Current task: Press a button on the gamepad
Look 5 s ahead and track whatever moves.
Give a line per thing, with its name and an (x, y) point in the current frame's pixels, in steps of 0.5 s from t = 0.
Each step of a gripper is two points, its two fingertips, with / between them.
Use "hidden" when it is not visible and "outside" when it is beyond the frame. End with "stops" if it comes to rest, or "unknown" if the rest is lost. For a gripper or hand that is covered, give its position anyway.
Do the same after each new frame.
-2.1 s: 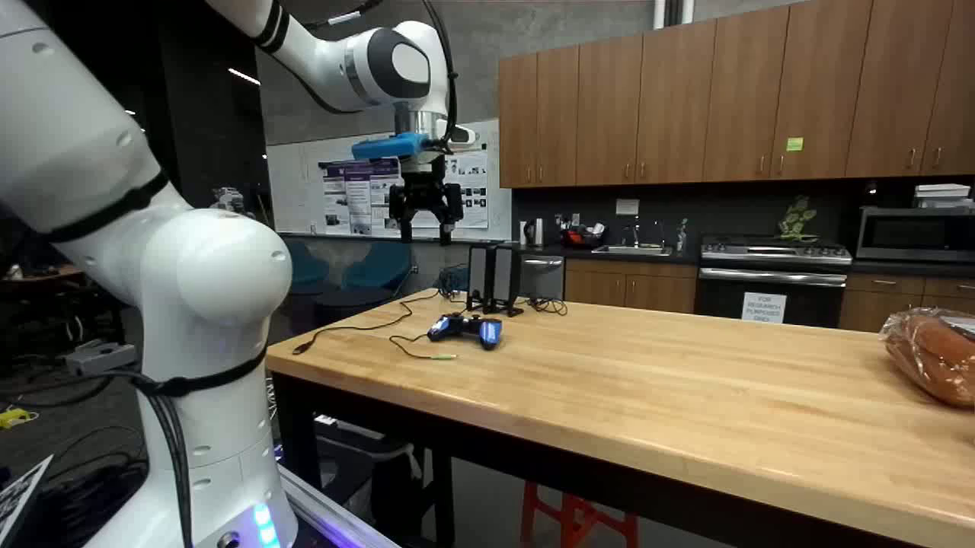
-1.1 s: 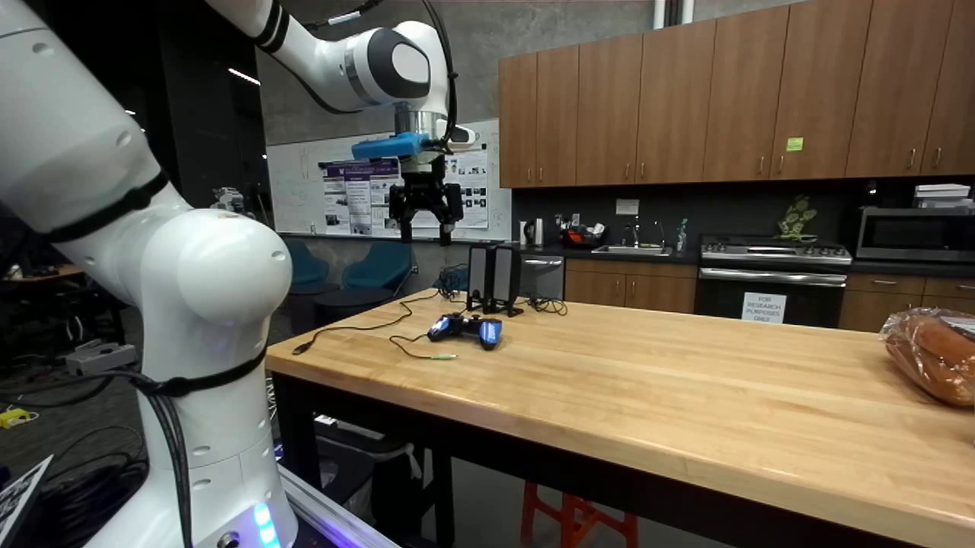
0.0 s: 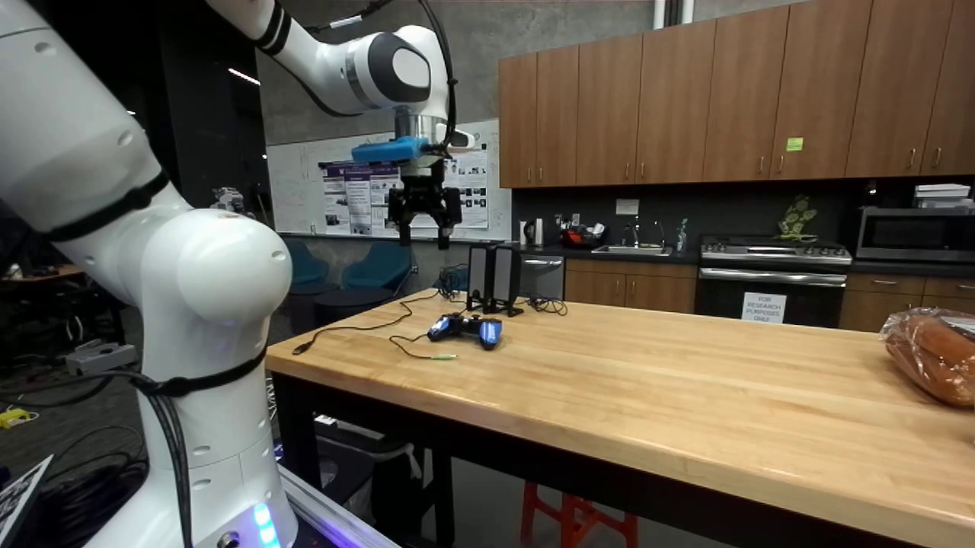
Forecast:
gripper: (444, 252)/(408, 249) (442, 267)/(407, 263) (439, 282)/(412, 279) (435, 289)/(429, 289) (440, 289)/(440, 289) (446, 296)/(446, 296) (452, 301)/(452, 301) (454, 306)/(454, 306) (455, 309)/(454, 309) stops

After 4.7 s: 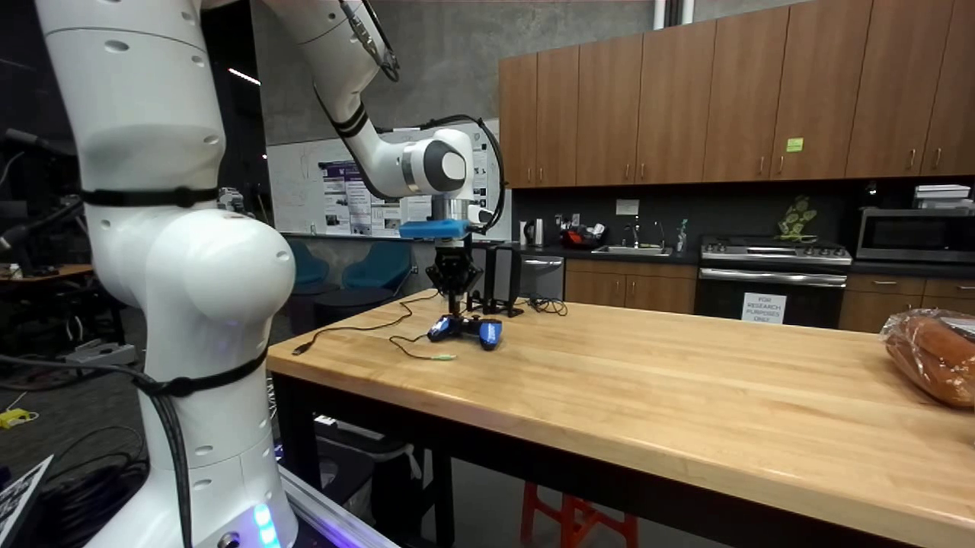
gripper: (456, 314)/(455, 314) (456, 314)/(456, 314) (456, 314)/(456, 314) (458, 311)/(458, 311) (461, 298)/(461, 298) (461, 299)/(461, 299) (458, 305)/(458, 305) (455, 315)/(455, 315) (456, 312)/(456, 312) (458, 296)/(457, 296) (456, 281)/(456, 281)

